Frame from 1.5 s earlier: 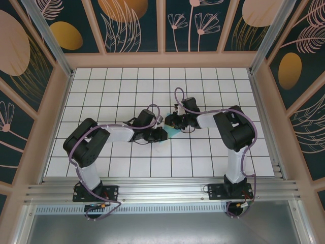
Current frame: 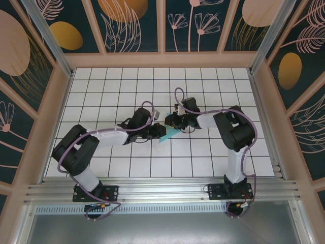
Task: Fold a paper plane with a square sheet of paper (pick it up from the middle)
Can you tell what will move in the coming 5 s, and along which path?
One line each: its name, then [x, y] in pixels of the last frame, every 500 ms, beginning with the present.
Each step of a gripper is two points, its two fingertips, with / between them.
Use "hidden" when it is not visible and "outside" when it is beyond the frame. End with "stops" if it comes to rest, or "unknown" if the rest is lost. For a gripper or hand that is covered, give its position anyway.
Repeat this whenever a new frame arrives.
robot's right gripper: [165, 123]/[167, 125] [165, 123]/[167, 125] [167, 120]/[169, 121] [166, 125]/[167, 125] [165, 127]/[166, 128] [168, 123]/[169, 123] [173, 116]/[173, 117] [176, 111]/[177, 112] [176, 107]/[177, 107] [167, 124]/[167, 124] [175, 119]/[175, 119]

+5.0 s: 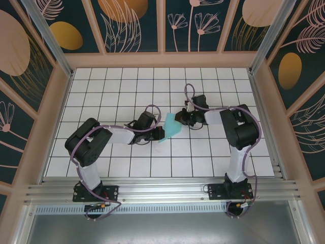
robot's right gripper: [175, 119]/[175, 119] [181, 111]/[182, 112] [175, 111]/[176, 112] [177, 108]/[178, 108] [173, 122]/[174, 123] [185, 111]/[187, 112] [169, 112]/[170, 113] [170, 124]/[171, 124] [184, 111]/[185, 112] [171, 112]/[173, 113] [169, 125]/[170, 125]

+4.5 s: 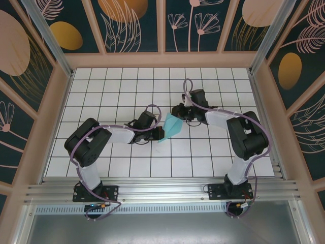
robot's left gripper: [163, 135]/[163, 135] [162, 135]/[163, 135] [165, 132]/[167, 132] [163, 139]/[163, 139] [158, 141]/[159, 140] [154, 134]/[155, 134] [155, 124]/[159, 124] [154, 123]/[159, 122] [158, 126]/[165, 126] [159, 129]/[165, 129] [159, 129]/[164, 129]
robot's right gripper: [171, 113]/[172, 113] [169, 125]/[170, 125] [169, 125]/[170, 125] [169, 125]/[170, 125] [169, 125]/[170, 125] [168, 124]/[170, 125] [171, 115]/[174, 116] [180, 122]/[184, 125] [178, 127]/[183, 131] [175, 128]/[181, 133] [173, 125]/[178, 129]

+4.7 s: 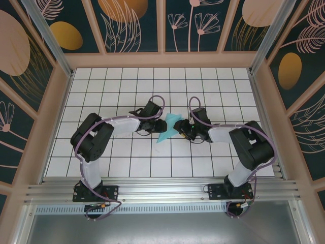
turquoise folded paper: [170, 127] [169, 126] [169, 126] [170, 125] [170, 123] [180, 121] [188, 120] [184, 122] [176, 125] [167, 125] [162, 123]
robot's left gripper: [159, 129]/[165, 129] [160, 129]/[164, 129] [161, 130]/[165, 130] [162, 130]/[165, 130] [160, 131]/[164, 130] [144, 117]/[152, 115] [129, 117]/[143, 114] [119, 114]/[135, 108] [109, 121]/[124, 112] [109, 124]/[123, 115] [124, 123]/[139, 117]
robot's right gripper: [174, 128]/[180, 132] [172, 124]/[177, 129] [171, 124]/[176, 128] [168, 125]/[171, 127] [168, 126]/[169, 126] [176, 114]/[177, 115] [191, 114]/[192, 114] [187, 113]/[188, 113] [174, 122]/[176, 122] [157, 125]/[167, 124] [164, 112]/[175, 115]

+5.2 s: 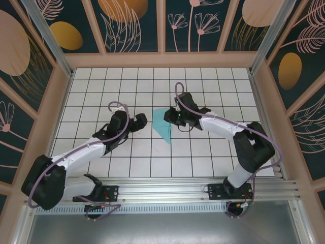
robot's left gripper: [128, 122]/[143, 117] [137, 122]/[151, 117] [142, 126]/[155, 120] [152, 128]/[160, 121] [159, 128]/[163, 123] [160, 127]/[162, 125] [159, 127]/[163, 125] [161, 123]/[161, 123] stops
robot's right gripper: [165, 118]/[168, 119] [164, 128]/[165, 128] [169, 132]/[170, 133] [171, 132]/[172, 133] [170, 132]/[172, 133] [169, 124]/[171, 125] [170, 126]/[171, 127] [169, 126]/[171, 127] [174, 123]/[177, 124] [166, 138]/[171, 134] [164, 135]/[167, 132]

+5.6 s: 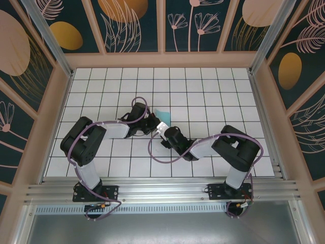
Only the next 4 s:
robot's left gripper: [160, 124]/[160, 124] [160, 124]/[160, 124] [157, 126]/[161, 123] [149, 118]/[157, 111] [148, 121]/[156, 115] [151, 121]/[158, 115] [158, 122]/[164, 117] [166, 127]/[172, 123] [167, 128]/[173, 124]
robot's right gripper: [164, 132]/[166, 130] [165, 132]/[166, 131] [165, 132]/[165, 131] [164, 133]/[164, 133] [167, 133]/[168, 133] [168, 133]/[168, 133] [169, 135]/[169, 135] stops

